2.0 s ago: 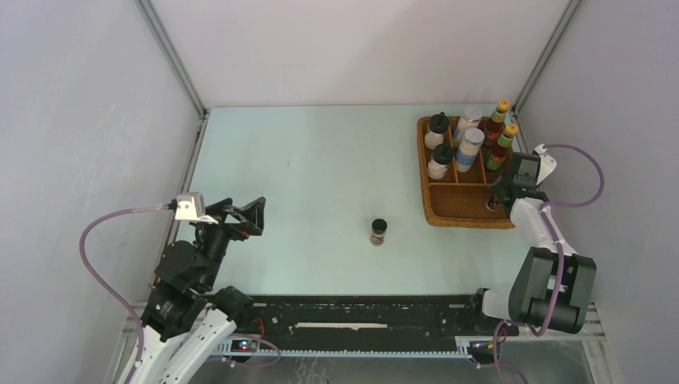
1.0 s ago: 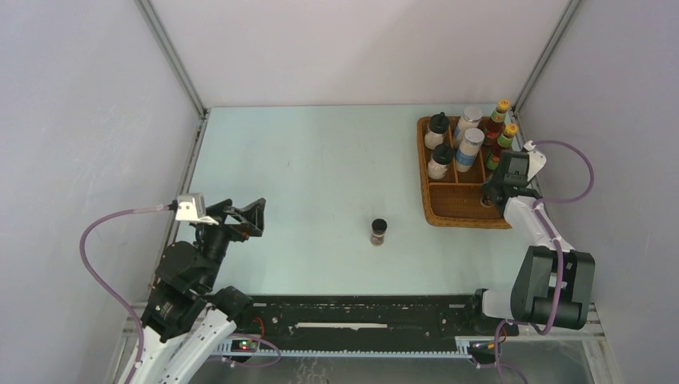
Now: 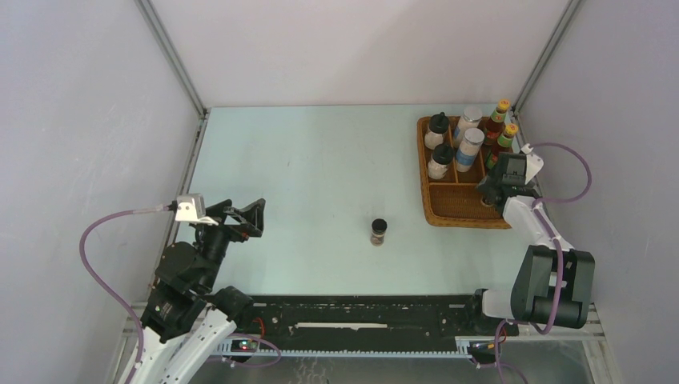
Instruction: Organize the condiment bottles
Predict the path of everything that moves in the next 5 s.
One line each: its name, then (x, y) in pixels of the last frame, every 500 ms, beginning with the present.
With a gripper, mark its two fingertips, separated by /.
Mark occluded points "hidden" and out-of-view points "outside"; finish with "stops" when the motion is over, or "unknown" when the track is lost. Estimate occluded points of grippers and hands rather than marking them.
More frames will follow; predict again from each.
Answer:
robot's left gripper: (232, 199)/(263, 198) (232, 199)/(263, 198) (253, 198)/(282, 200) (326, 209)/(352, 226) (348, 208)/(372, 231) (364, 210)/(386, 234) (371, 215)/(392, 239) (372, 211)/(393, 234) stops
robot's right gripper: (484, 188)/(502, 200) (485, 179)/(504, 191) (483, 168)/(504, 180) (482, 168)/(503, 180) (480, 166)/(501, 178) (481, 166)/(502, 178) (480, 164)/(501, 176) (477, 163)/(499, 175) stops

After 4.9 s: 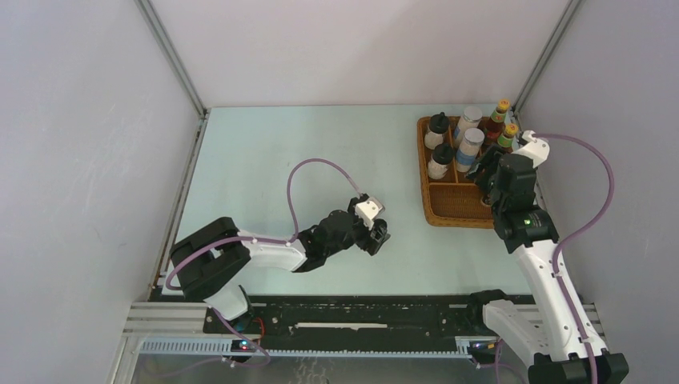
black-capped spice jar: (378, 231) (378, 231) (378, 231) (379, 230) (381, 229) (383, 227) (397, 218) (416, 206) (433, 198) (449, 193) (455, 191)
robot's left gripper: (372, 216)/(389, 234) (372, 216)/(387, 231) (373, 217)/(386, 229) (374, 217)/(383, 227) (374, 219)/(384, 229) (380, 217)/(389, 228) (390, 206)/(400, 218) (416, 193)/(424, 206) (438, 179)/(444, 192) (451, 179)/(457, 191) (457, 179)/(463, 190)
robot's right gripper: (474, 162)/(496, 173) (473, 162)/(496, 173) (473, 162)/(496, 173) (473, 162)/(496, 173) (474, 162)/(497, 173) (476, 162)/(498, 173) (477, 162)/(500, 173) (487, 161)/(509, 174) (501, 161)/(522, 176) (504, 158)/(524, 172) (507, 156)/(527, 171)

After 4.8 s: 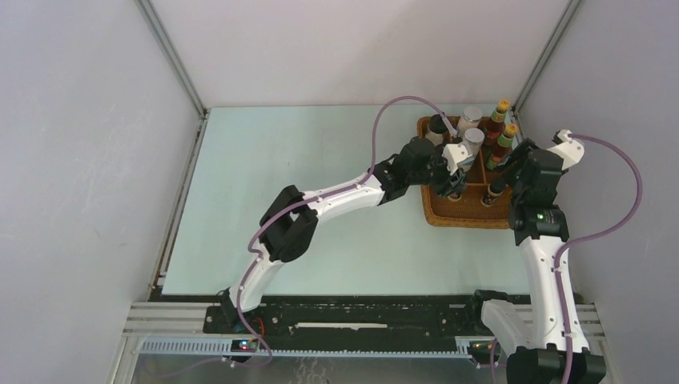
robot's left gripper: (460, 173)/(465, 185) (455, 185)/(461, 195) (456, 183)/(462, 194) (453, 183)/(459, 194) (451, 181)/(458, 191) (450, 179)/(457, 189) (446, 176)/(459, 195) (446, 177)/(459, 197) (453, 182)/(467, 206) (437, 155)/(457, 183) (417, 165)/(437, 190)
robot's right gripper: (507, 156)/(527, 171) (507, 156)/(527, 171) (506, 156)/(526, 170) (505, 155)/(524, 169) (503, 154)/(523, 168) (503, 154)/(523, 168) (502, 153)/(522, 167) (502, 153)/(522, 167) (503, 156)/(524, 170) (485, 161)/(507, 172) (481, 169)/(502, 181)

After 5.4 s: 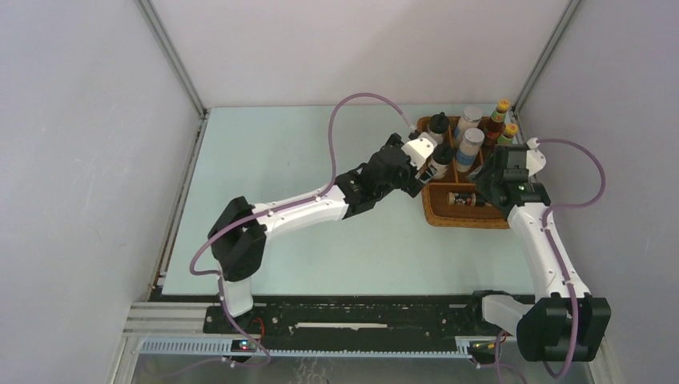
robot's left gripper: (402, 154)/(425, 174) (397, 156)/(421, 176) (398, 155)/(421, 176) (395, 160)/(417, 180) (394, 159)/(415, 179) (391, 159)/(412, 179) stops
robot's right gripper: (471, 177)/(486, 192) (461, 188)/(472, 205) (464, 194)/(471, 211) (473, 193)/(478, 210) (476, 192)/(480, 208) (478, 191)/(481, 207) (477, 193)/(480, 207) (478, 193)/(480, 203) (476, 193)/(478, 202) (471, 189)/(476, 198) (464, 180)/(470, 188)

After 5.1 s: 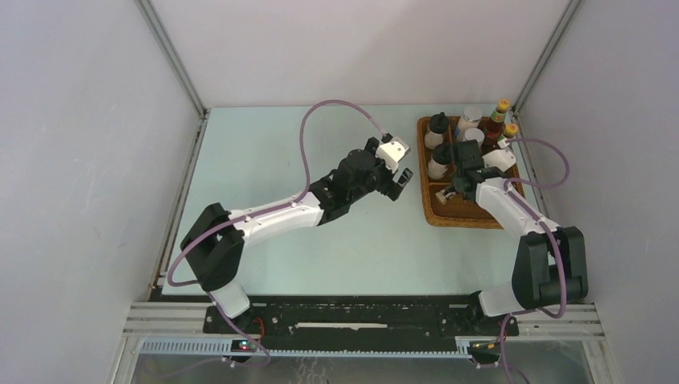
black-capped spice jar: (448, 194) (449, 203) (448, 201) hidden hidden hidden (443, 191) (436, 193) (431, 196) (427, 197) (424, 196)
robot's left gripper: (387, 157)/(408, 178) (392, 166)/(412, 187) (392, 173)/(411, 194) (389, 175)/(407, 195) (390, 175)/(409, 195) (395, 178)/(413, 195) (415, 183)/(429, 198) (423, 176)/(431, 189) (426, 180)/(430, 190) (430, 182)/(431, 191) (433, 186)/(435, 193)
robot's right gripper: (463, 179)/(469, 187) (461, 184)/(469, 191) (459, 177)/(468, 184) (457, 166)/(466, 171) (454, 169)/(465, 172) (454, 169)/(464, 173) (448, 171)/(458, 175) (441, 171)/(452, 174) (435, 175)/(445, 177) (433, 178)/(443, 179) (429, 174)/(439, 175)

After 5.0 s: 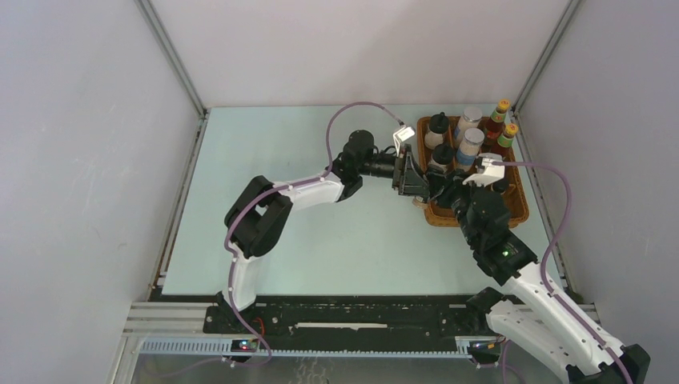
black-capped spice jar: (423, 196) (424, 198) (425, 199) (427, 199) (431, 191) (431, 184) (428, 180) (435, 178) (438, 192) (441, 199) (442, 200)
robot's left gripper: (434, 185)/(435, 193) (433, 188)/(435, 195) (435, 191)/(436, 195) (437, 192)/(439, 197) (438, 185)/(441, 191) (442, 180)/(449, 187) (426, 178)/(434, 186) (435, 172)/(443, 181) (436, 184)/(443, 194) (439, 191)/(444, 203) (439, 191)/(444, 203)
robot's right gripper: (429, 174)/(439, 175) (428, 177)/(438, 178) (429, 179)/(439, 180) (427, 176)/(448, 180) (437, 176)/(459, 181) (451, 174)/(474, 183) (462, 170)/(476, 179) (456, 171)/(469, 183) (452, 169)/(468, 184) (447, 179)/(464, 193) (446, 190)/(464, 203)

